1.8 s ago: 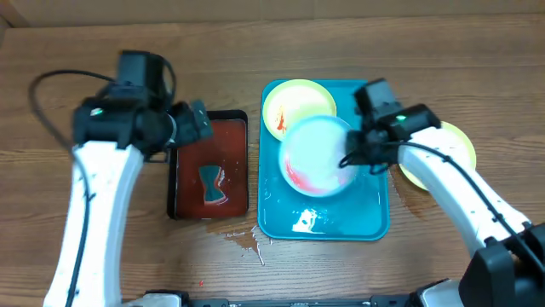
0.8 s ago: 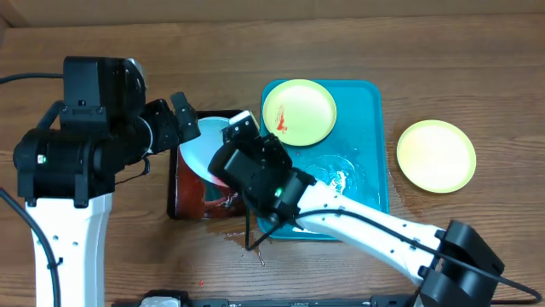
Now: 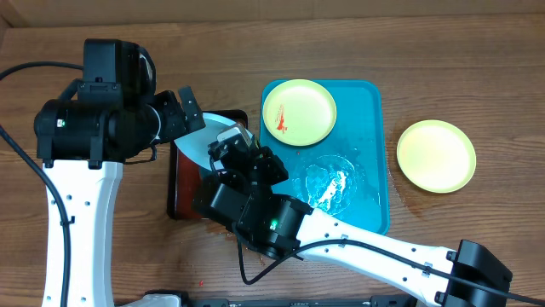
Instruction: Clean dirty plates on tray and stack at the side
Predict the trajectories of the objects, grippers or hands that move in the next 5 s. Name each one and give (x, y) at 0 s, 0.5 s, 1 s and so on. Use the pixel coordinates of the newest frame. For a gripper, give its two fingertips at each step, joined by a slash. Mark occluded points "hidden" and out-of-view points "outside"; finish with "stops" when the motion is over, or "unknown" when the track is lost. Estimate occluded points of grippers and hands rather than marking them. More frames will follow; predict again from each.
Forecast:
light blue plate: (215, 147) (215, 147) (225, 133) (227, 130) (224, 133) (221, 137) (251, 124) (364, 100) (443, 137) (438, 153) (438, 156)
robot's right gripper: (259, 143)/(259, 143) (260, 143)/(260, 143) (272, 131)/(272, 131) (271, 132)/(271, 132) (272, 132)/(272, 132) (260, 139)/(260, 139) (292, 122)/(292, 122) (437, 113)/(437, 113) (469, 170)/(470, 170) (431, 142)/(446, 154) (337, 105)/(362, 105)

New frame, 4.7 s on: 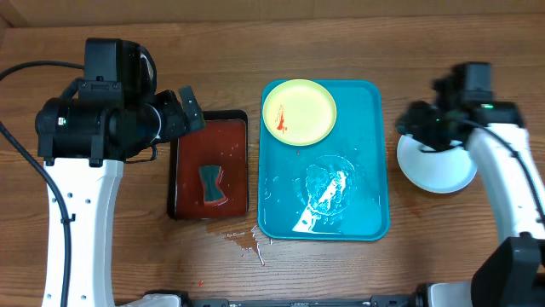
yellow plate: (300, 112) (309, 115) (319, 118) (326, 131) (323, 170) (325, 176) (325, 176) (325, 176) (325, 176) (325, 176) (322, 180)
green and orange sponge: (212, 185) (212, 185) (212, 185) (212, 185) (212, 185) (212, 186) (212, 188) (212, 190) (201, 167) (197, 159) (197, 159)
robot's left gripper: (154, 133)/(200, 113) (154, 133)/(200, 113) (154, 133)/(200, 113) (154, 133)/(200, 113) (161, 137)/(206, 117) (172, 160)/(211, 147) (197, 192)/(215, 186) (211, 196)/(211, 196) (197, 158)/(197, 158) stops
robot's right gripper: (392, 123)/(410, 130) (333, 108)/(359, 108) (346, 121)/(346, 121) (377, 137)/(377, 137) (364, 175)/(364, 175) (361, 170)/(377, 172) (363, 165)/(379, 166) (391, 160)/(397, 162) (373, 170)/(386, 172) (369, 171)/(382, 173) (359, 183)/(363, 183)

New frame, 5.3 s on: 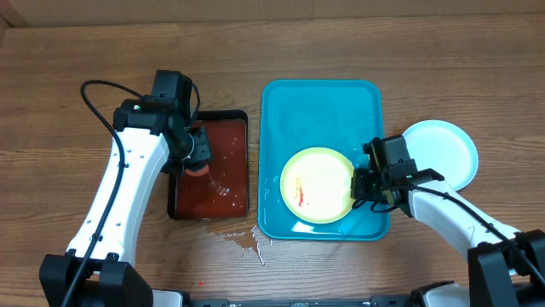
green and orange sponge: (197, 159) (198, 152) (203, 144) (252, 142) (314, 155) (320, 169) (325, 183) (300, 175) (313, 165) (312, 189) (307, 173)
robot's left gripper: (195, 160)/(195, 160) (196, 152)/(196, 152) (194, 149)/(195, 149) (260, 126)/(260, 126) (312, 168)/(312, 168) (299, 167)/(299, 167) (325, 191)/(325, 191) (287, 176)/(287, 176) (324, 171)/(324, 171) (305, 197)/(305, 197) (285, 176)/(285, 176)

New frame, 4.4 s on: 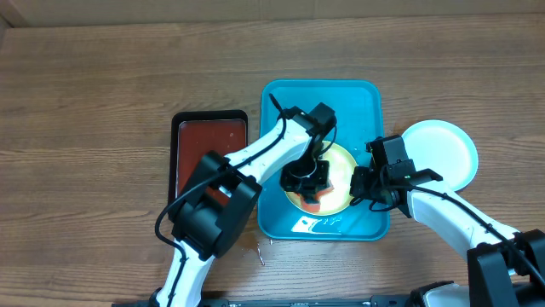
yellow plate: (320, 177) (321, 177) (321, 176) (321, 176) (321, 177) (318, 178) (321, 181) (318, 180) (316, 180) (317, 181) (299, 167)
green and orange sponge: (313, 192) (308, 176) (304, 161) (309, 155) (314, 160) (292, 165) (318, 165) (301, 170) (268, 165) (212, 147) (203, 156)
robot's left gripper: (310, 197)/(310, 197) (287, 184)/(287, 184) (287, 149)/(287, 149) (319, 163)/(319, 163) (310, 164)/(310, 164) (289, 169)/(289, 169) (319, 174)/(320, 174) (299, 194)/(299, 194) (277, 173)/(278, 173) (210, 142)/(210, 141) (205, 182)/(217, 179)

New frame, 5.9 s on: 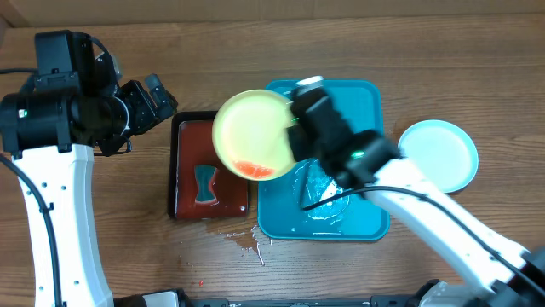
yellow plate: (256, 135) (231, 144) (231, 140) (225, 143) (221, 144) (242, 143) (317, 114) (419, 102) (437, 157) stops
robot's right gripper: (301, 128)/(301, 128) (275, 140)/(275, 140) (270, 143)/(270, 143) (259, 147)/(259, 147) (258, 146)/(258, 145) (267, 139)/(267, 139) (329, 109)/(329, 109) (483, 143)/(483, 143) (459, 170)/(470, 189) (400, 139)/(432, 155) (379, 143)/(415, 147)

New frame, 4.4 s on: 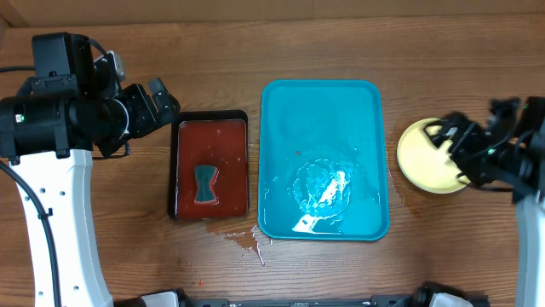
robot's left gripper: (135, 130)/(177, 105) (135, 130)/(177, 105) (135, 130)/(177, 105) (135, 130)/(178, 105) (135, 130)/(178, 105) (135, 130)/(178, 105) (137, 130)/(179, 106) (108, 122)/(166, 114) (126, 182)/(175, 175) (145, 181)/(186, 174) (148, 185)/(188, 177)
robot's right gripper: (419, 133)/(448, 155) (378, 156)/(413, 163) (395, 151)/(441, 150) (405, 182)/(449, 181) (398, 171)/(440, 169) (397, 173)/(438, 173) stops

